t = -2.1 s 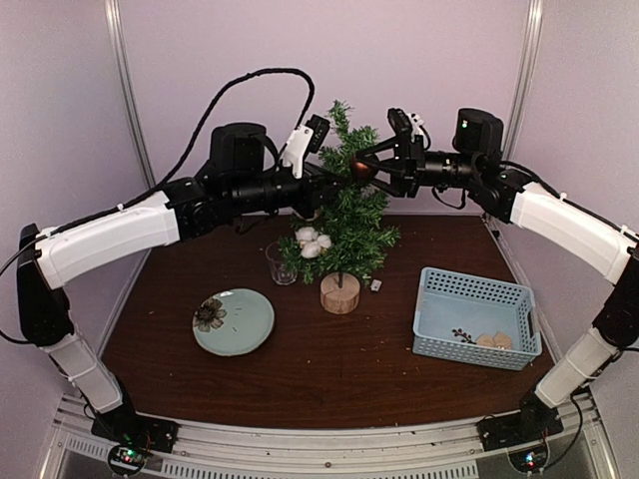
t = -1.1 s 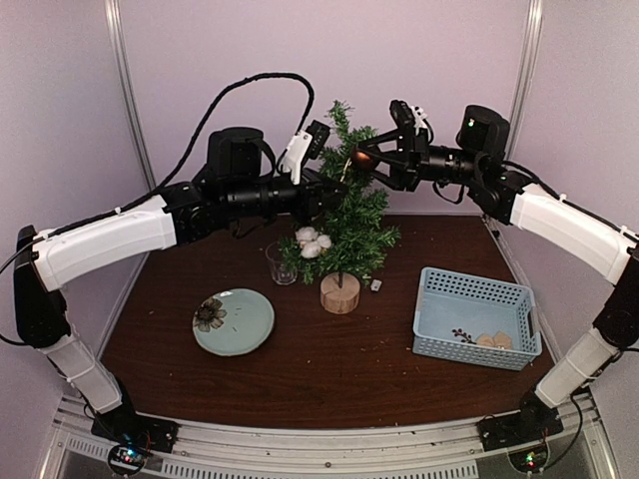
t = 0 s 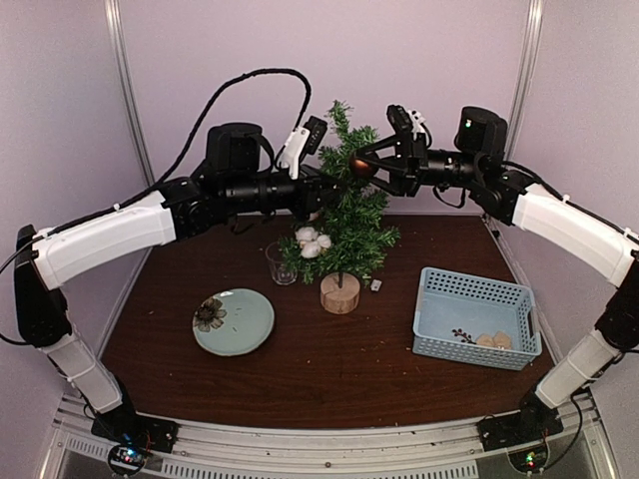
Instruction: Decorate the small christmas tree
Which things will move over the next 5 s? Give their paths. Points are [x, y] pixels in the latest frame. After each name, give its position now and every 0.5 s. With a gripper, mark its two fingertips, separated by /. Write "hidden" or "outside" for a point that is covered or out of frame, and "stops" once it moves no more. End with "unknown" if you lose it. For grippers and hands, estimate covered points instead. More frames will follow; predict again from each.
red ball ornament: [363, 165] [363, 165] [362, 164] [362, 164] [362, 161] [364, 171] [367, 178] [368, 186] [365, 194] [363, 197] [363, 199]
robot's left gripper: [346, 187]/[346, 187] [349, 184]/[349, 184] [350, 190]/[350, 190] [349, 187]/[349, 187] [344, 182]/[344, 182] [342, 179]/[342, 179] [344, 181]/[344, 181] [343, 182]/[346, 182] [341, 182]/[348, 183] [330, 188]/[339, 190] [327, 189]/[336, 193]
robot's right gripper: [356, 156]/[355, 170] [354, 156]/[354, 171] [354, 155]/[354, 170] [354, 154]/[355, 170] [356, 150]/[358, 166] [356, 163]/[360, 178] [359, 175]/[363, 189] [361, 174]/[365, 187] [363, 177]/[369, 195] [364, 176]/[371, 194] [374, 167]/[382, 179]

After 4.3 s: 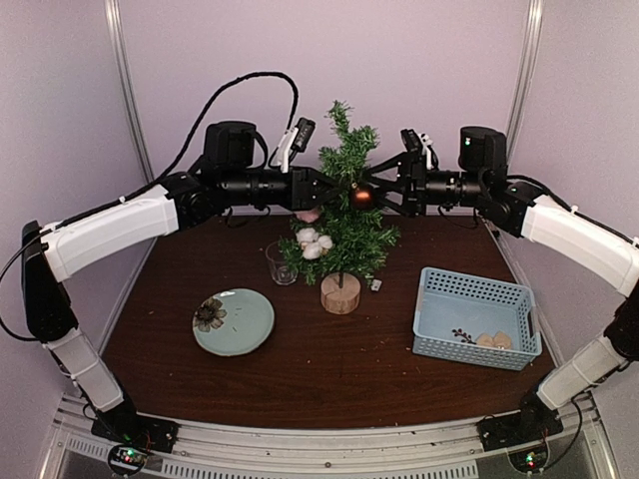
robot's left gripper: [334, 187]/[342, 189] [327, 190]/[336, 193] [327, 190]/[336, 193] [327, 189]/[336, 193] [327, 188]/[336, 192] [329, 190]/[337, 193] [330, 189]/[338, 192] [330, 189]/[338, 192] [330, 189]/[338, 192] [321, 192]/[333, 198] [273, 232]/[286, 236]
robot's right gripper: [364, 176]/[371, 194] [369, 177]/[377, 192] [373, 155]/[378, 163] [361, 173]/[365, 176] [356, 172]/[359, 175] [352, 177]/[356, 179] [354, 178]/[357, 180] [354, 171]/[357, 174] [355, 183]/[359, 187] [359, 169]/[368, 177] [411, 182]/[419, 194]

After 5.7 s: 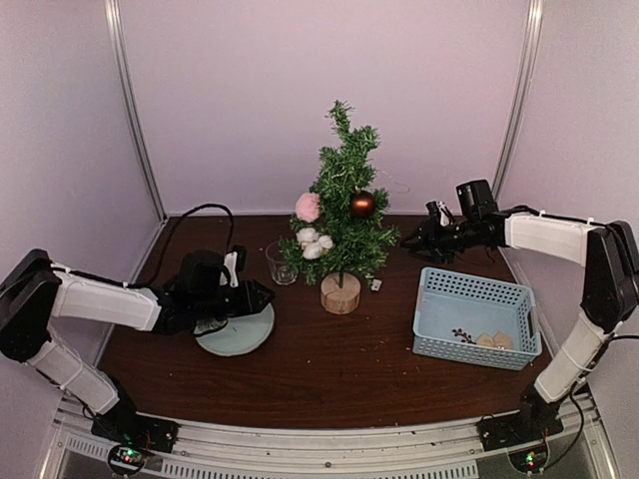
red ball ornament: [362, 204] [362, 204] [362, 204] [359, 204] [352, 202] [354, 197] [359, 196] [363, 195] [363, 195] [353, 194] [328, 193]
small christmas tree: [343, 218] [343, 218] [343, 218] [345, 217] [350, 214] [355, 211] [355, 210] [354, 209] [352, 209] [344, 208] [338, 208]
small white light switch box: [375, 285] [375, 285] [375, 285] [377, 286] [382, 289] [388, 293] [389, 292] [389, 292] [388, 293] [381, 295] [370, 302]
robot's left gripper: [265, 296]/[274, 294] [306, 307]/[312, 304] [317, 296]/[323, 292] [321, 291]/[323, 290] [328, 281]/[328, 281] [331, 275]/[331, 275] [319, 280]/[321, 278] [321, 282]/[327, 278] [326, 288]/[333, 283] [326, 290]/[332, 285] [319, 282]/[323, 278]
robot's right gripper: [402, 244]/[409, 253] [394, 266]/[401, 274] [391, 268]/[398, 276] [391, 269]/[398, 276] [401, 255]/[409, 263] [399, 251]/[406, 258] [392, 251]/[399, 258] [372, 260]/[379, 266] [365, 271]/[372, 277] [359, 273]/[364, 278] [350, 285]/[355, 290]

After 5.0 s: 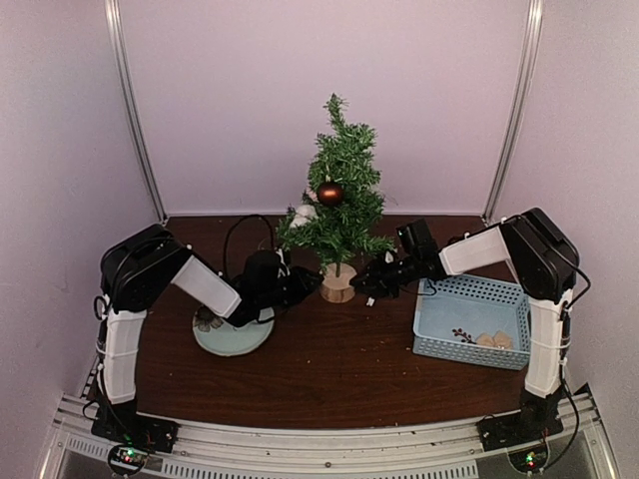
red ball ornament: [329, 194] [310, 189] stops
small white light switch box: [370, 301] [356, 310] stops
robot's left gripper: [319, 282]/[323, 279] [317, 277]/[322, 274] [315, 276]/[320, 272] [294, 274]/[303, 268] [280, 246]/[293, 239] [311, 282]/[324, 276] [311, 295]/[324, 288] [318, 282]/[330, 275] [317, 285]/[322, 282] [295, 280]/[300, 276] [307, 284]/[314, 280]
robot's right gripper: [351, 285]/[355, 289] [340, 293]/[344, 298] [348, 286]/[354, 293] [367, 274]/[376, 282] [394, 255]/[404, 263] [403, 250]/[413, 259] [403, 250]/[413, 259] [403, 251]/[413, 260] [403, 251]/[413, 260] [402, 251]/[411, 259] [386, 243]/[393, 250]

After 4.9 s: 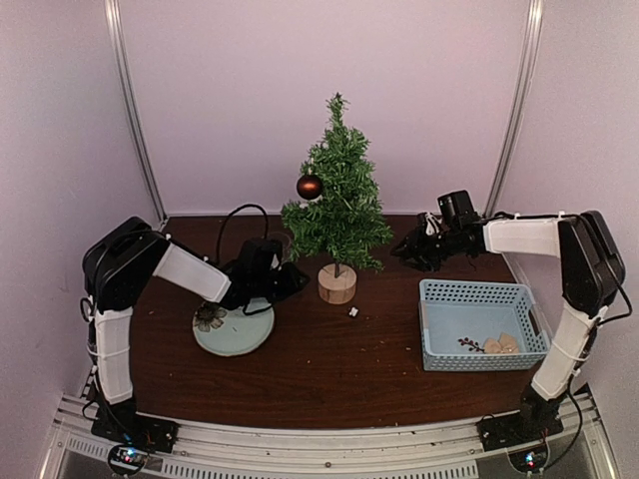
red ball ornament: [310, 187] [310, 187] [310, 187] [310, 187] [298, 185] [292, 182] stops
small christmas tree: [337, 208] [337, 208] [337, 208] [337, 208] [331, 210] [326, 211] stops
small white light switch box: [352, 312] [352, 312] [352, 312] [352, 312] [350, 312] [330, 315] [316, 316] stops
robot's left gripper: [303, 283]/[310, 280] [314, 288]/[323, 283] [317, 289]/[325, 284] [318, 287]/[324, 284] [311, 281]/[315, 278] [309, 279]/[313, 276] [284, 278]/[293, 273] [246, 253]/[265, 245] [239, 251]/[260, 249] [245, 255]/[266, 253] [244, 250]/[266, 247]
robot's right gripper: [392, 253]/[400, 260] [370, 247]/[376, 254] [346, 258]/[351, 265] [346, 265]/[349, 270] [344, 270]/[346, 273] [343, 279]/[346, 282] [364, 261]/[369, 266] [420, 218]/[429, 227] [485, 284]/[502, 285] [496, 319]/[513, 322] [492, 340]/[507, 347]

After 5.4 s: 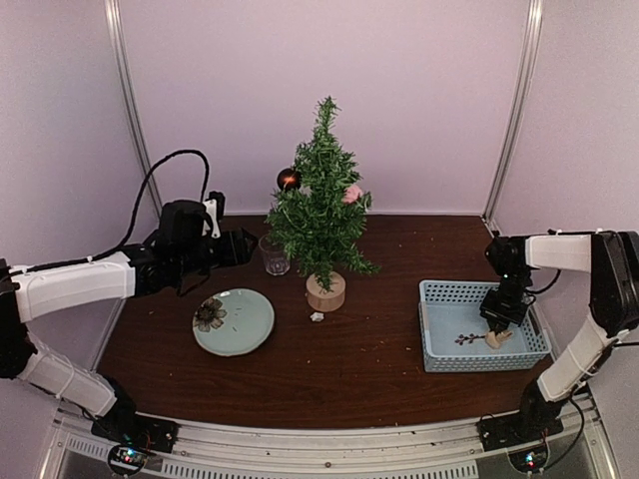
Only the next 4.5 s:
beige fabric bow: [497, 337] [486, 305] [433, 287] [383, 326] [363, 341] [352, 341] [318, 312] [304, 268] [299, 263] [312, 269]
robot's left gripper: [234, 244]/[256, 240] [228, 250]/[251, 247] [239, 253]/[260, 258] [326, 313]/[328, 342] [358, 342]/[355, 358] [355, 348]/[355, 348] [315, 295]/[315, 295] [288, 247]/[288, 247] [279, 246]/[279, 246] [251, 246]/[265, 249]
robot's right gripper: [494, 333]/[494, 333] [482, 299]/[483, 299] [431, 285]/[432, 285] [383, 328]/[383, 328] [353, 345]/[354, 345] [347, 341]/[354, 342] [353, 287]/[369, 288] [328, 282]/[344, 273] [316, 275]/[317, 275] [332, 279]/[332, 279]

